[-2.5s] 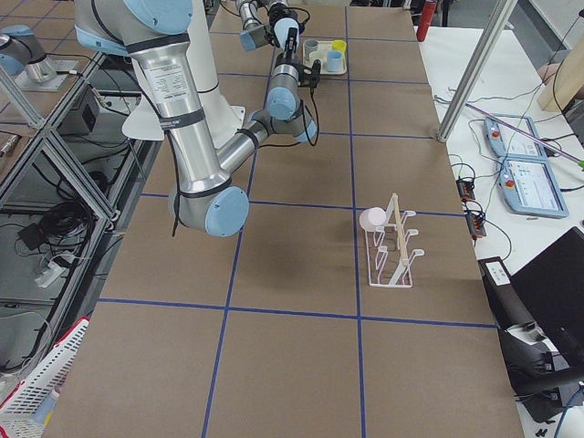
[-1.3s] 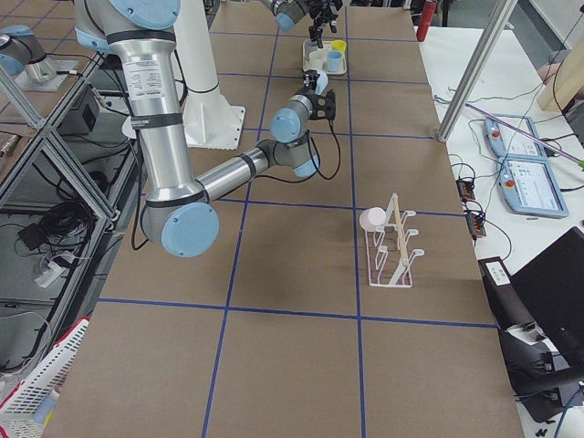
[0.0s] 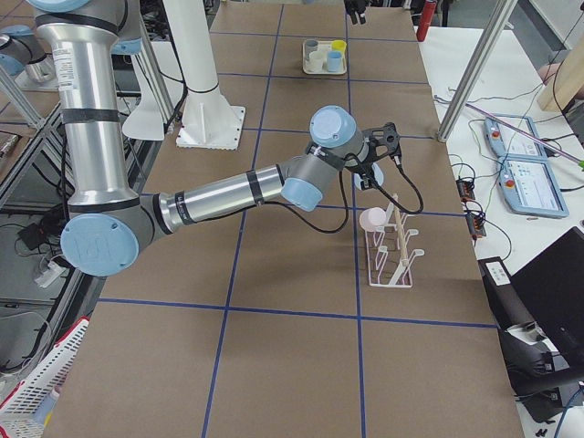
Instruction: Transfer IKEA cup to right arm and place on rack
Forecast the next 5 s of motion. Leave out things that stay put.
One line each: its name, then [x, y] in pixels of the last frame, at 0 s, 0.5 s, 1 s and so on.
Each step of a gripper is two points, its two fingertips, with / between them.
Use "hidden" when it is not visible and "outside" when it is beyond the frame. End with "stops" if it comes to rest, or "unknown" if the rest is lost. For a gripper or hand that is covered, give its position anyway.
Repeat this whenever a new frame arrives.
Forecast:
light blue cup: [369, 177] [370, 199] [371, 214] [373, 217] [375, 219] [379, 221] [381, 223] [381, 226] [381, 228] stops
robot's right gripper: [370, 163]/[375, 184] [370, 193]/[376, 213] [377, 198]/[384, 217] [380, 205]/[387, 224] [384, 207]/[390, 225] [386, 208]/[393, 226] [386, 211]/[392, 229] [385, 213]/[392, 231] [386, 215]/[393, 233] stops

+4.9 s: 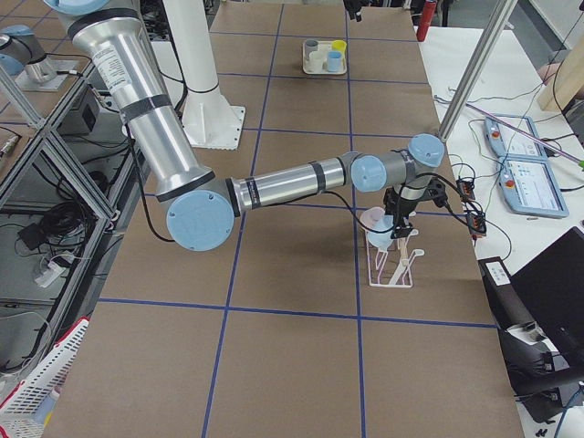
grey cup: [311, 49] [311, 49] [311, 49] [311, 49] [311, 49] [311, 49] [311, 49] [311, 49] [308, 50] [314, 33] [323, 34]
robot's left gripper: [352, 20]/[358, 22] [352, 20]/[358, 22] [352, 20]/[358, 22] [345, 16]/[347, 21] [330, 15]/[332, 23] [318, 28]/[318, 37] [313, 35]/[313, 44] [310, 38]/[309, 46] [305, 44]/[305, 44] [311, 26]/[311, 26] [320, 22]/[320, 22]
robot's right gripper: [386, 219]/[393, 237] [386, 213]/[394, 235] [389, 205]/[399, 228] [388, 195]/[397, 219] [375, 188]/[382, 212] [370, 188]/[378, 212] [370, 187]/[377, 212] [369, 187]/[377, 211] [369, 186]/[376, 210] [369, 184]/[376, 208] [361, 162]/[365, 186]

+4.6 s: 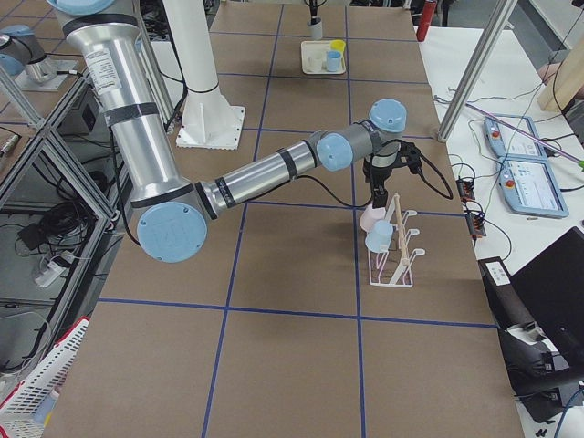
grey cup: [316, 29] [325, 35] [329, 45] [320, 57] [317, 53] [314, 48] [308, 44] [300, 41] [293, 37] [289, 36] [288, 36]
robot's left gripper: [313, 24]/[313, 24] [323, 22]/[323, 23] [324, 44]/[325, 44] [313, 59]/[313, 58] [305, 57]/[306, 57] [304, 51]/[305, 50] [301, 44]/[302, 44] [288, 41]/[288, 40] [283, 39]/[284, 38] stops
robot's right gripper: [368, 181]/[375, 205] [359, 156]/[362, 179] [353, 118]/[351, 143] [336, 87]/[333, 114] [316, 73]/[316, 100] [300, 53]/[300, 79] [295, 42]/[295, 66] [293, 36]/[293, 59] [290, 32]/[290, 55] stops

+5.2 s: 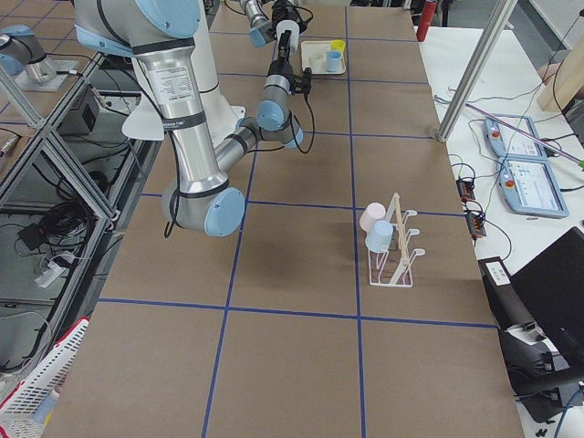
grey cup: [288, 36] [290, 38] [291, 40] [293, 42] [320, 81] [349, 123] [371, 165] [378, 200] [378, 218] [378, 236] [379, 245]
robot's left gripper: [279, 40]/[280, 39] [278, 40]/[280, 39] [273, 39]/[285, 30] [289, 39]/[306, 23] [308, 47]/[322, 32] [325, 52]/[335, 42] [340, 45]/[349, 39] [348, 35]/[355, 34] [349, 26]/[354, 29] stops
robot's right gripper: [289, 31]/[288, 51] [289, 32]/[288, 48] [288, 32]/[288, 48] [293, 37]/[293, 53] [311, 72]/[313, 89] [344, 111]/[346, 131] [367, 157]/[372, 177] [373, 197]/[379, 218] [371, 220]/[376, 241] [377, 227]/[382, 247] [381, 231]/[386, 251]

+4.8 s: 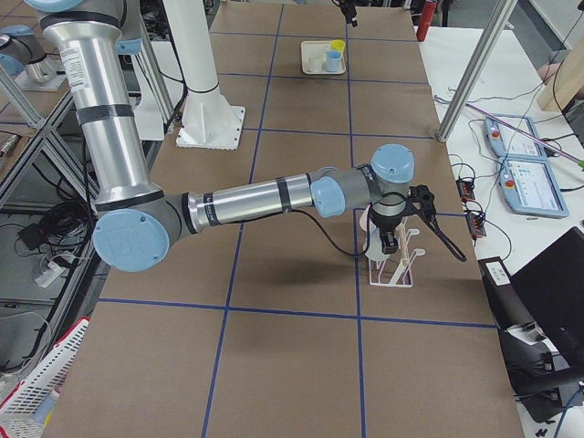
robot's left gripper: [349, 24]/[354, 27] [349, 24]/[354, 27] [349, 23]/[354, 26] [349, 24]/[354, 27] [349, 24]/[354, 27] [349, 24]/[354, 27] [348, 24]/[353, 27] [340, 23]/[342, 30] [334, 27]/[335, 36] [332, 33]/[335, 42] [333, 38]/[336, 46]
robot's right gripper: [380, 230]/[385, 250] [384, 230]/[389, 250] [388, 231]/[394, 251] [387, 231]/[392, 250] [385, 232]/[390, 251] [386, 235]/[391, 254] [385, 233]/[393, 256] [385, 224]/[393, 250] [377, 211]/[384, 237] [373, 207]/[380, 233] [372, 205]/[378, 231]

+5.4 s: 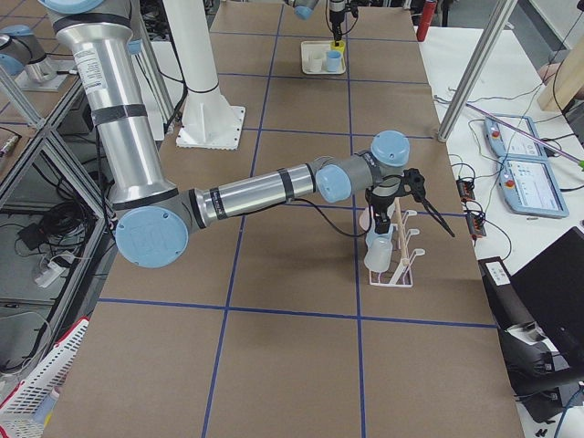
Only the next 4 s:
yellow cup: [338, 49] [342, 39] [346, 28] [343, 26] [336, 28] [320, 40] [311, 44] [311, 35] [311, 26]
robot's left gripper: [334, 42]/[336, 47] [339, 35]/[339, 35] [344, 22]/[344, 22] [344, 13]/[344, 13] [332, 26]/[332, 26] [313, 42]/[313, 42] [305, 43]/[305, 42] [306, 30]/[307, 29] [305, 27]/[306, 27]
robot's right gripper: [372, 204]/[378, 230] [372, 204]/[378, 230] [372, 196]/[379, 222] [370, 170]/[374, 196] [360, 132]/[358, 158] [344, 98]/[342, 125] [330, 57]/[327, 85] [313, 37]/[309, 63] [304, 25]/[300, 50]

